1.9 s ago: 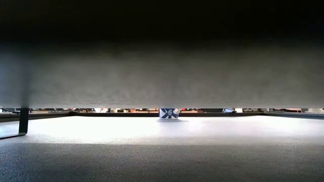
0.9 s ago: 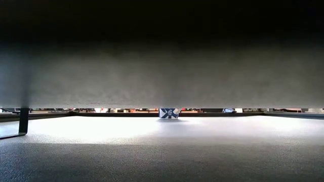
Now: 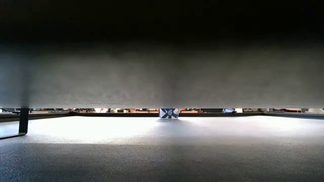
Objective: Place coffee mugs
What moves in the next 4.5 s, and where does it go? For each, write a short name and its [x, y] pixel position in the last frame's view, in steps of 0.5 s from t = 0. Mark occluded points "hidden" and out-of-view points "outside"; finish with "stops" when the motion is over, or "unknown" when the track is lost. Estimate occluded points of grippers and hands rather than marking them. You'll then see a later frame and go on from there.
blue mug with white petal pattern: [169, 107] [171, 107] [182, 100] hidden hidden hidden hidden hidden hidden hidden

